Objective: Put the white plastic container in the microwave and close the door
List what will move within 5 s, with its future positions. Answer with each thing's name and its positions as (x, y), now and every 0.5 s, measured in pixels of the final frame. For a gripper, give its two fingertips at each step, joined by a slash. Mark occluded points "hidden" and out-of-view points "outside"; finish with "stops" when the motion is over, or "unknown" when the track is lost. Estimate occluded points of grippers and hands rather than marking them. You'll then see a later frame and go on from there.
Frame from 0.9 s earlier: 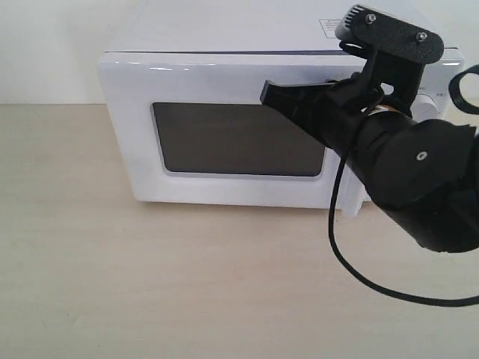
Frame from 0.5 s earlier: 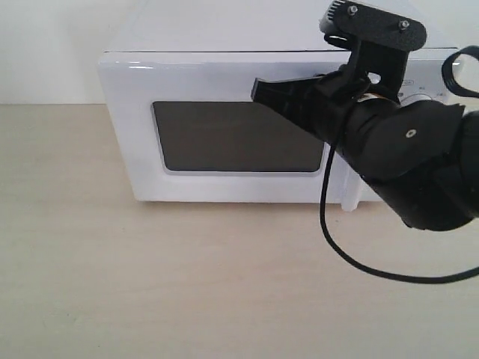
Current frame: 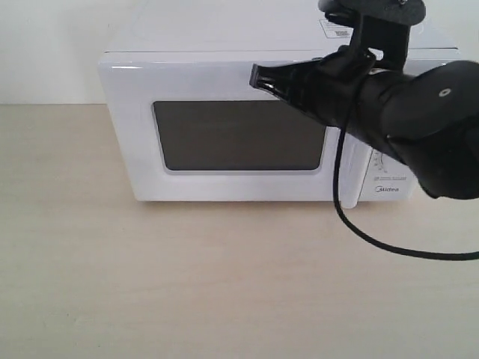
robot's right gripper: (304, 74)/(304, 74) (365, 56)/(366, 56) outside outside (478, 92)/(478, 92) outside outside outside outside outside outside

